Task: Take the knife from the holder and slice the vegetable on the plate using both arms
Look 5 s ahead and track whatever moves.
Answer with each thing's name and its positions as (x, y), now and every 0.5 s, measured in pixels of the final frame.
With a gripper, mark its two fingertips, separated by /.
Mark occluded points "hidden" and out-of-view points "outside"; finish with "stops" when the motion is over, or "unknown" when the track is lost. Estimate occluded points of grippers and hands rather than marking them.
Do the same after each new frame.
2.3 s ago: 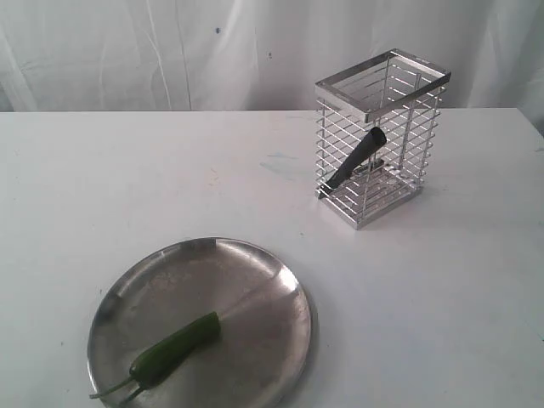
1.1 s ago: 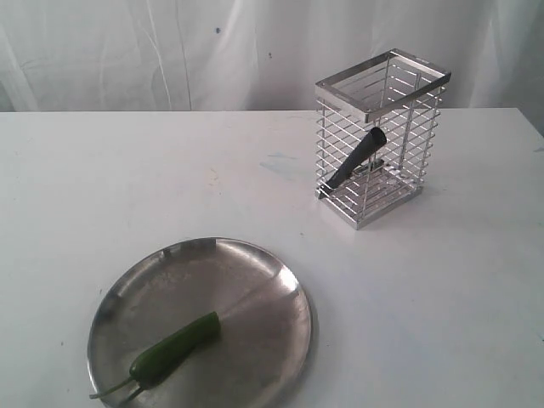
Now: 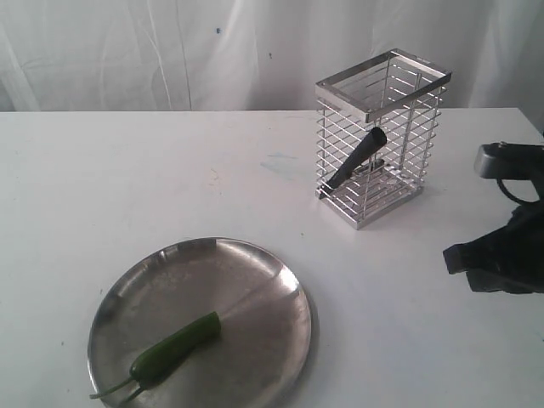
black-handled knife: (353, 162) (353, 162) (353, 162) (353, 162) (353, 163) (354, 159) (363, 146) (344, 200) (340, 236) (321, 263) (348, 251)
robot's right gripper: (468, 291)/(468, 291) (406, 260)/(456, 258) (355, 114)/(399, 115) (341, 152)/(383, 149) (345, 158)/(372, 156) (358, 150)/(371, 148) (406, 92)/(423, 89) (385, 189)/(394, 200) (382, 237)/(393, 242) (366, 256)/(378, 250) (354, 287)/(365, 279)

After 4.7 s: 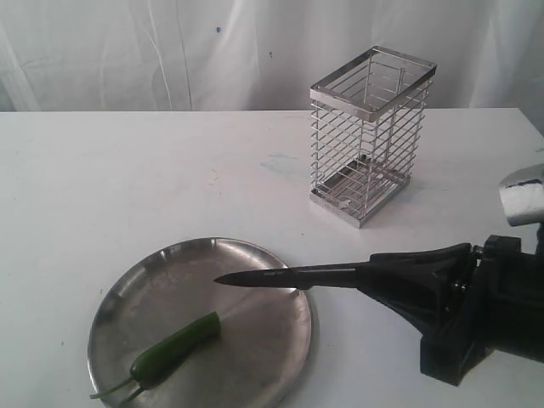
black-handled knife: (306, 277) (375, 234) (445, 191) (401, 179) (331, 228) (304, 269) (281, 287) (270, 310) (272, 324) stops
robot's right gripper: (349, 279)/(360, 270) (382, 283)/(395, 282) (485, 203)/(498, 212) (456, 212)/(459, 222) (383, 248)/(388, 257) (333, 259)/(339, 269) (316, 299)/(324, 307) (312, 321)/(332, 335) (313, 314)/(336, 324) (328, 241)/(357, 243) (304, 199)/(304, 199)

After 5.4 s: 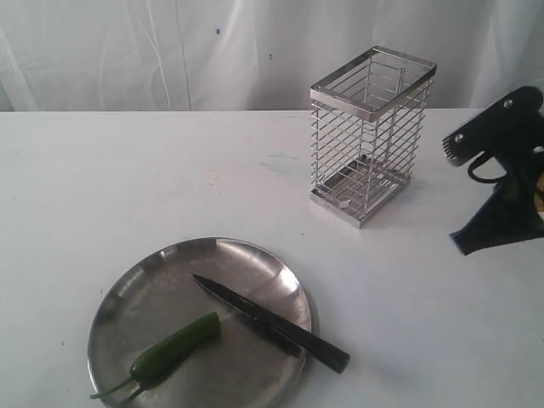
black-handled knife: (273, 323) (273, 324) (273, 324) (273, 324) (273, 324) (273, 324) (272, 319) (269, 295) (268, 288) (259, 290) (249, 292)
robot's right gripper: (508, 194)/(508, 194) (368, 317)/(368, 317) (328, 329)/(349, 316) (304, 335)/(329, 328) (300, 348)/(325, 343) (293, 359)/(319, 357) (300, 388)/(314, 385) (303, 360)/(313, 356) (304, 365)/(313, 357) (292, 332)/(301, 322) (300, 347)/(310, 337)

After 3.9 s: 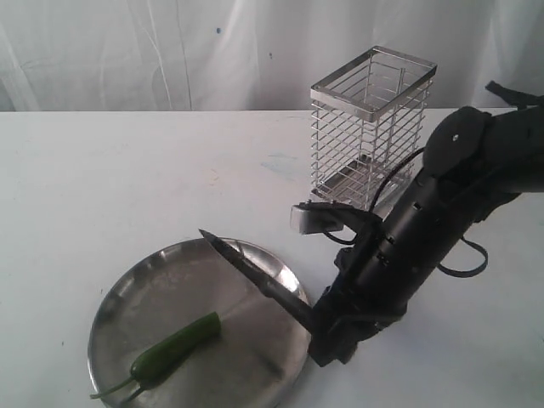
black-handled knife: (270, 287) (261, 290) (251, 292) (241, 294) (250, 273) (259, 259) (269, 254) (276, 251) (276, 251) (279, 247) (280, 247)
robot's left gripper: outside outside outside outside outside (45, 222)/(48, 222) outside (77, 333)/(84, 345) (139, 315)/(156, 364) (142, 319)/(161, 362) (144, 335)/(157, 364)
robot's right gripper: (310, 368)/(320, 362) (292, 334)/(301, 324) (301, 350)/(311, 339) (293, 384)/(303, 370) (294, 365)/(306, 353) (315, 335)/(327, 324) (316, 332)/(329, 322) (317, 333)/(330, 323) (317, 333)/(330, 323) (319, 328)/(332, 318) (319, 327)/(331, 317)

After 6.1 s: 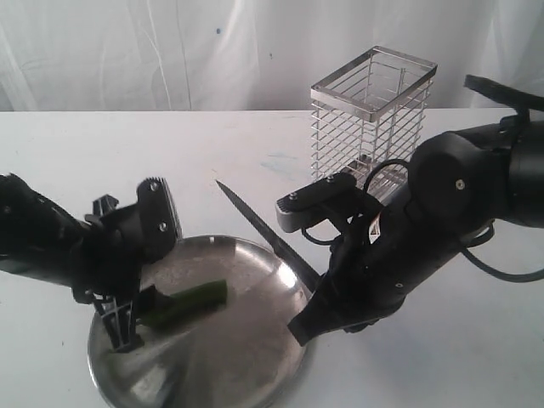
black-handled knife: (280, 247) (251, 280) (230, 309) (237, 318) (239, 321) (241, 323) (241, 323) (241, 323) (241, 326) (243, 334) (244, 336)
robot's left gripper: (153, 256)/(171, 303) (143, 166)/(146, 168) (157, 215)/(160, 216) (140, 195)/(143, 196) (180, 220)/(182, 221) (208, 232)/(210, 233) (216, 241)/(218, 242) (221, 235)/(223, 236) (212, 263)/(214, 263) (210, 263)/(213, 264) (219, 258)/(221, 258)
robot's right gripper: (319, 328)/(332, 318) (279, 367)/(294, 358) (233, 389)/(251, 383) (254, 400)/(272, 392) (258, 399)/(276, 391) (262, 403)/(279, 395) (261, 403)/(279, 395) (261, 403)/(279, 395) (262, 404)/(280, 396) outside outside

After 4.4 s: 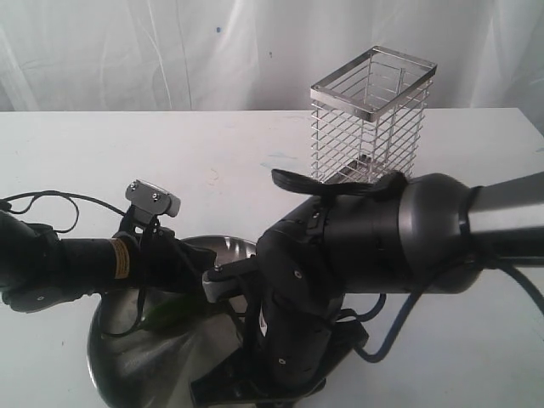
black-handled knife: (243, 333) (244, 335) (245, 337) (264, 339) (274, 335) (274, 308) (295, 285) (305, 276) (300, 269) (295, 262) (294, 261)
green pepper: (179, 311) (180, 311) (180, 312) (188, 330) (204, 363) (210, 372) (210, 371) (211, 372) (211, 372) (211, 372) (205, 364)
robot's left gripper: (211, 263)/(213, 264) (213, 261)/(215, 261) (225, 266)/(227, 267) (227, 270)/(229, 270) (239, 266)/(240, 266) (232, 203)/(233, 204) (169, 273)/(175, 277) (29, 257)/(33, 259) (147, 321)/(164, 345) (202, 342)/(219, 397) (195, 347)/(208, 400)
robot's right gripper: outside/(284, 404) outside outside outside outside (307, 398)/(324, 388) (348, 382)/(364, 371) (360, 387)/(377, 376) (345, 376)/(362, 365) (339, 367)/(356, 357) (337, 366)/(354, 355)

